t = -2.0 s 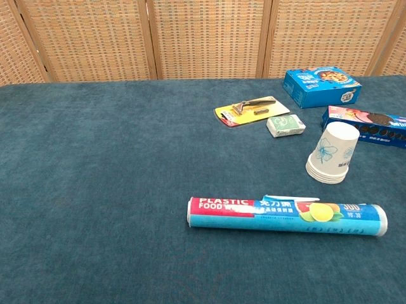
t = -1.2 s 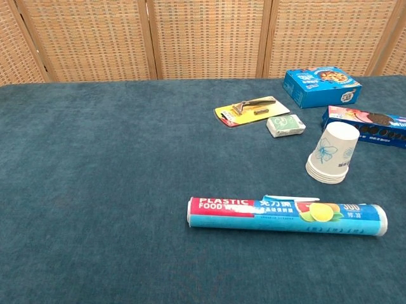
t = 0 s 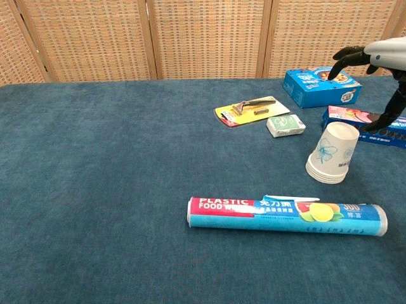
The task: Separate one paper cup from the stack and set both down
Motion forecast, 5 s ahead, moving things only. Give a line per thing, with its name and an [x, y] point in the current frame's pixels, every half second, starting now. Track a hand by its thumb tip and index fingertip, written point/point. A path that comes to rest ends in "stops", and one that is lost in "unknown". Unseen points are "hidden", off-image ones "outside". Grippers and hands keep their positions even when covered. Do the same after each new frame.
stack of white paper cups with blue flower print: [332, 153] [332, 153] [332, 153] [333, 153] [330, 151] [307, 124] [261, 75] [207, 63] [194, 57] [190, 35] [185, 26]
paper cup with purple flower and green leaves: [331, 157] [331, 157] [331, 157] [331, 157] [328, 155] [304, 128] [258, 79] [204, 67] [191, 61] [186, 39] [181, 30]
left robot hand: outside outside outside outside outside outside outside outside outside [25, 126]/[23, 71] [59, 90]/[55, 58]
right robot hand: [364, 129]/[329, 79] [366, 148]/[334, 105] [362, 159]/[332, 118] [356, 166]/[331, 126] [346, 162]/[329, 125] [321, 138]/[310, 97] [274, 91]/[270, 42] [219, 79]/[219, 30] [206, 72]/[207, 26] [200, 50]/[208, 8] [194, 39]/[205, 1]

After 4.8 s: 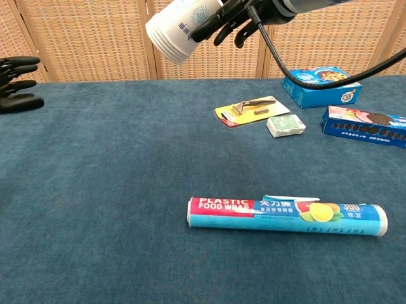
stack of white paper cups with blue flower print: [184, 24] [187, 29] [191, 32] [197, 34] [199, 36] [202, 36] [206, 37] [210, 36] [218, 31] [237, 26] [266, 33]
paper cup with purple flower and green leaves: [180, 29] [182, 33] [187, 36] [193, 37] [196, 40] [198, 40] [202, 41] [205, 40] [197, 45] [171, 51] [129, 61]
left robot hand: [43, 102]/[39, 60] [85, 73]/[79, 54] [121, 56]/[115, 51] [144, 58]/[140, 52] [159, 59]/[158, 53] [168, 58]/[167, 52] [177, 58]/[175, 52] [184, 54]/[181, 50] [179, 55]/[176, 51] [152, 60]/[149, 54] [107, 68]/[105, 60]
right robot hand: [193, 37]/[203, 0] [196, 43]/[207, 2] [200, 46]/[213, 5] [206, 48]/[219, 7] [209, 50]/[222, 11] [211, 50]/[225, 11] [215, 51]/[229, 12] [219, 51]/[233, 12] [227, 48]/[241, 8] [244, 44]/[258, 4] [273, 50]/[286, 8]

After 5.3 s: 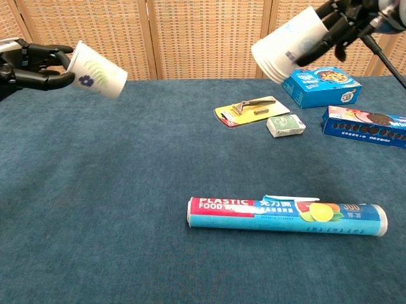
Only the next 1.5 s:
stack of white paper cups with blue flower print: [289, 46] [347, 85] [369, 120] [341, 154]
paper cup with purple flower and green leaves: [96, 72] [75, 112] [43, 139] [41, 170]
left robot hand: [73, 77]/[71, 67] [56, 114]/[55, 105] [27, 140]/[27, 132] [0, 141]/[20, 92]
right robot hand: [298, 63]/[309, 17] [360, 101]/[355, 53] [383, 136]/[376, 92] [386, 147]/[365, 106]

